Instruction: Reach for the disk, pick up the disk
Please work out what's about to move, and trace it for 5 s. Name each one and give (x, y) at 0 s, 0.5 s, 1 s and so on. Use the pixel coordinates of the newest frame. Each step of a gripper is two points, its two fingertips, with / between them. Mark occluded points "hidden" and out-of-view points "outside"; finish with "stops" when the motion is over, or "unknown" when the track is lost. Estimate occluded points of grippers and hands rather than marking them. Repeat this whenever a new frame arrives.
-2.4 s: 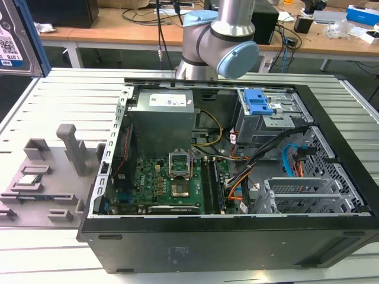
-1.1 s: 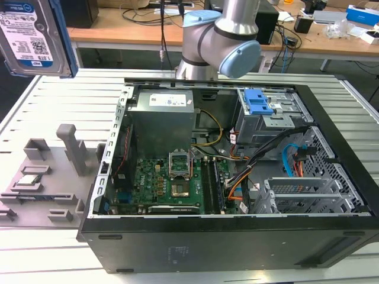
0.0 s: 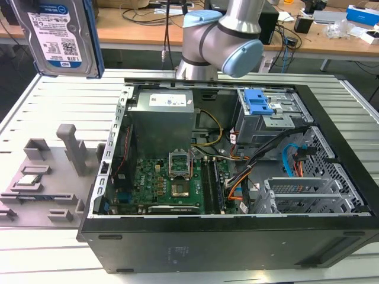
hard disk in blue caddy: (60, 28) (71, 28) (82, 28) (92, 29) (102, 29) (111, 29) (122, 29) (134, 29) (146, 29) (159, 29) (171, 29)
black two-finger gripper: (33, 13)/(38, 7) (46, 14)/(50, 7) (58, 14)/(62, 7) (69, 15)/(73, 7) (80, 15)/(83, 8) (92, 15)/(94, 8) (104, 16)/(106, 8) (117, 16)/(119, 9) (130, 16)/(131, 9) (143, 16)/(144, 9) (155, 17)/(156, 10)

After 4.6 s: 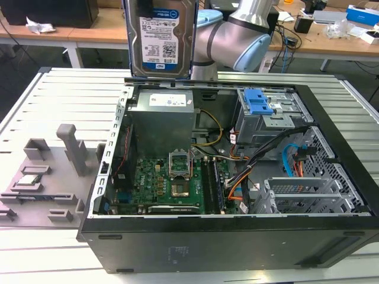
hard disk in blue caddy: (161, 29) (173, 29) (181, 30) (187, 30) (187, 32) (187, 33) (187, 34) (187, 37) (188, 40) (188, 43) (188, 47)
black two-finger gripper: (146, 17)/(147, 9) (158, 17)/(159, 10) (166, 18)/(167, 11) (172, 18)/(172, 11) (172, 20)/(172, 13) (172, 21)/(172, 14) (172, 22)/(172, 15) (172, 24)/(172, 17) (172, 27)/(172, 20) (172, 31)/(172, 24) (172, 35)/(172, 27)

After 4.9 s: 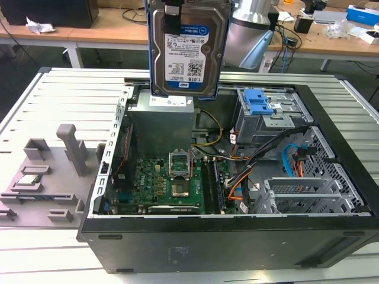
hard disk in blue caddy: (188, 46) (188, 50) (189, 54) (189, 58) (190, 62) (191, 69) (191, 73) (192, 77) (192, 81) (193, 86) (193, 91)
black two-finger gripper: (172, 34)/(172, 27) (172, 38)/(172, 31) (172, 42)/(172, 34) (172, 46)/(172, 39) (172, 52)/(172, 44) (172, 58)/(172, 50) (172, 63)/(172, 54) (172, 66)/(172, 58) (172, 71)/(172, 63) (172, 77)/(172, 68) (172, 82)/(172, 74)

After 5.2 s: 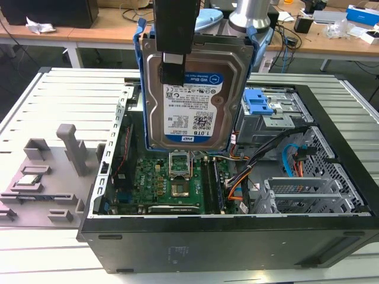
hard disk in blue caddy: (194, 93) (194, 98) (198, 102) (205, 103) (217, 103) (230, 104) (240, 104) (250, 104) (261, 105) (270, 105) (277, 105)
black two-finger gripper: (172, 85)/(172, 76) (172, 90)/(172, 81) (176, 94)/(175, 84) (184, 95)/(183, 86) (198, 95)/(197, 86) (213, 96)/(212, 86) (224, 96)/(222, 87) (236, 97)/(234, 87) (248, 97)/(246, 87) (259, 97)/(256, 88) (267, 98)/(264, 88)

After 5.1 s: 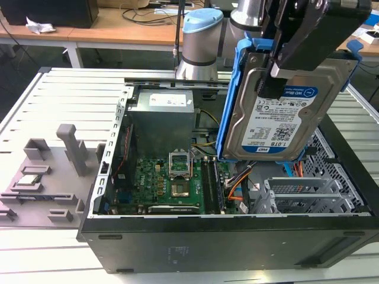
hard disk in blue caddy: (279, 105) (284, 108) (289, 111) (295, 114) (300, 117) (305, 120) (310, 123) (316, 127) (322, 130) (326, 134) (329, 137)
black two-finger gripper: (269, 98)/(266, 88) (274, 101)/(271, 91) (280, 104)/(277, 94) (287, 107)/(283, 98) (293, 111)/(289, 101) (299, 115)/(295, 105) (305, 119)/(301, 109) (310, 123)/(306, 113) (317, 127)/(312, 117) (322, 131)/(317, 121) (325, 134)/(320, 125)

